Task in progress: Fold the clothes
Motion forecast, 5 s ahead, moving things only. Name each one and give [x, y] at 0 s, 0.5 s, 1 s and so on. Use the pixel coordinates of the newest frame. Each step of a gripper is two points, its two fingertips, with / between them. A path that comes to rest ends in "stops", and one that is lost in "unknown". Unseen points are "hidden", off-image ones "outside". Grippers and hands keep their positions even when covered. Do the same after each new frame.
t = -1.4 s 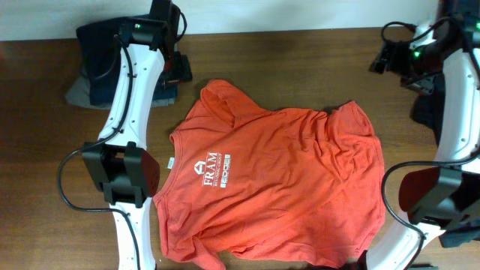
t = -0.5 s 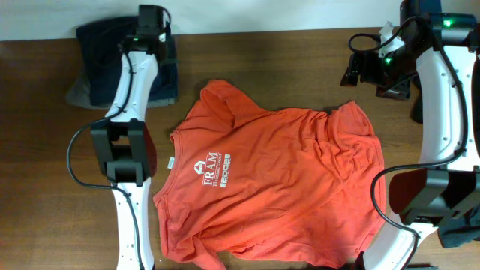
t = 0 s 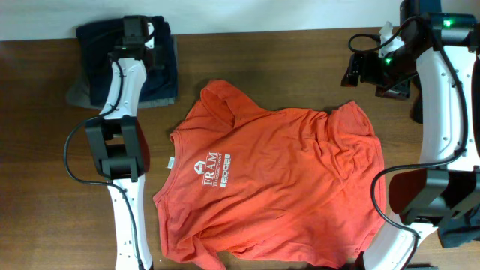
folded stack of navy and grey clothes: [125, 63] [108, 68] [91, 72] [78, 76] stops
robot's left gripper: [149, 58]/[149, 58] [116, 70]/[116, 70] [94, 75]/[113, 71] [101, 65]/[133, 57] [162, 81]/[189, 69] [197, 94]/[229, 86] [193, 107]/[222, 95] [209, 113]/[238, 99] [212, 116]/[240, 101] [215, 110]/[233, 100] [221, 100]/[226, 97]

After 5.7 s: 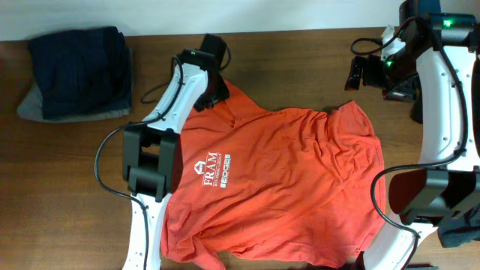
orange T-shirt with white logo: [271, 181] [271, 181] [271, 181] [271, 181] [271, 181] [271, 181] [271, 181] [268, 178] [259, 170] [241, 157] [236, 154]
robot's left gripper: [203, 105]/[219, 97] [203, 107]/[220, 99] [206, 107]/[223, 99] [209, 108]/[225, 99] [213, 105]/[220, 101] [216, 98]/[218, 97] [217, 94]/[217, 94] [192, 69]/[192, 69] [166, 55]/[166, 55] [133, 45]/[133, 45] [133, 49]/[162, 34]
robot's right gripper: [345, 88]/[382, 97] [345, 88]/[382, 97] [345, 88]/[382, 97] [345, 89]/[382, 97] [345, 89]/[382, 98] [345, 89]/[382, 98] [345, 89]/[382, 98] [344, 89]/[381, 98] [334, 82]/[370, 89] [329, 78]/[357, 83] [313, 67]/[336, 70]

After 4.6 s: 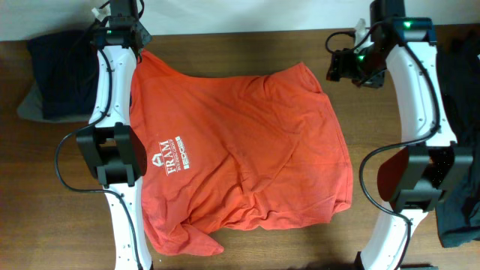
orange T-shirt with white logo: [236, 154] [236, 154] [236, 154] [236, 154] [237, 154] [240, 151] [245, 150] [250, 149] stops
robot's left gripper: [130, 41]/[130, 41] [136, 55]/[166, 41] [148, 82]/[180, 69] [150, 88]/[183, 74] [150, 88]/[183, 74] [151, 89]/[183, 76] [154, 97]/[186, 84] [154, 96]/[186, 84] [153, 96]/[185, 85] [139, 70]/[177, 57] [141, 129]/[177, 121]
robot's right gripper: [326, 77]/[352, 82] [316, 61]/[328, 62] [304, 66]/[304, 66] [285, 78]/[286, 78] [290, 76]/[290, 76] [315, 70]/[315, 70] [340, 71]/[341, 71] [372, 67]/[372, 67] [384, 43]/[401, 48] [382, 26]/[409, 36] [373, 102]/[384, 105]

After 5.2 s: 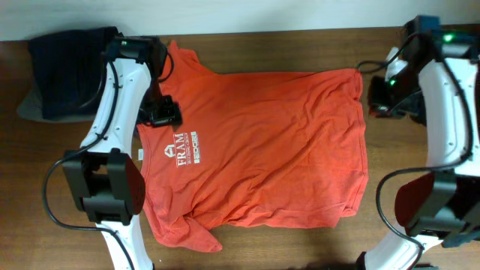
robot's left gripper: [142, 139]/[173, 133] [162, 149]/[162, 149] [163, 162]/[163, 162] [158, 159]/[158, 159] [158, 157]/[158, 157] [159, 158]/[159, 158] [159, 158]/[159, 158] [147, 156]/[147, 156] [142, 149]/[143, 148] [140, 147]/[143, 146] [133, 126]/[147, 121]
robot's right gripper: [369, 114]/[374, 116] [360, 132]/[360, 132] [354, 140]/[354, 140] [351, 142]/[351, 142] [353, 143]/[353, 143] [358, 146]/[358, 146] [357, 147]/[357, 147] [358, 148]/[358, 148] [360, 148]/[360, 148] [374, 154]/[374, 154] [378, 131]/[390, 138]

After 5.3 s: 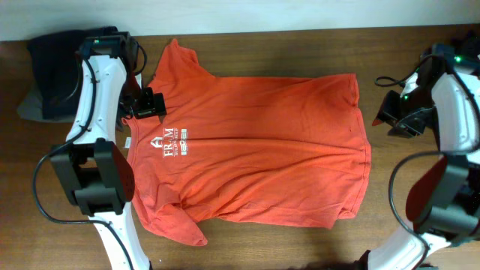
robot's left gripper: [124, 131]/[161, 123] [123, 124]/[162, 115] [113, 170]/[156, 155] [126, 209]/[166, 190] [149, 245]/[183, 221] [165, 248]/[195, 222] [165, 245]/[191, 218] [167, 243]/[185, 222] [175, 232]/[187, 219] [172, 234]/[187, 219] [173, 233]/[191, 217]
robot's right gripper: [373, 124]/[388, 133] [367, 130]/[385, 138] [349, 140]/[367, 145] [342, 169]/[361, 174] [330, 180]/[348, 185] [329, 174]/[346, 179] [329, 174]/[346, 179] [329, 175]/[346, 180] [330, 179]/[346, 184] [328, 174]/[347, 180] [328, 175]/[346, 181]

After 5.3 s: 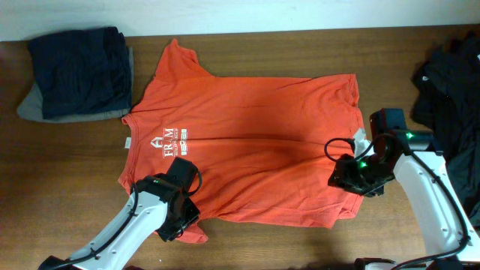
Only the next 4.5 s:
orange T-shirt with white logo: [245, 147] [245, 147] [245, 147] [245, 147] [245, 147] [245, 147] [245, 147] [244, 146] [243, 143] [244, 137]
robot's left gripper: [176, 231]/[188, 222] [180, 228]/[184, 224] [181, 228]/[185, 225] [181, 227]/[185, 224] [181, 227]/[185, 224] [181, 227]/[185, 224] [182, 229]/[182, 229] [174, 221]/[174, 221] [164, 216]/[164, 216] [162, 185]/[162, 185]
robot's right gripper: [328, 182]/[343, 187] [336, 196]/[351, 203] [348, 198]/[363, 210] [348, 208]/[361, 217] [347, 206]/[359, 216] [349, 213]/[353, 216] [351, 215]/[351, 215] [356, 206]/[357, 206] [365, 188]/[366, 188] [380, 182]/[380, 182]

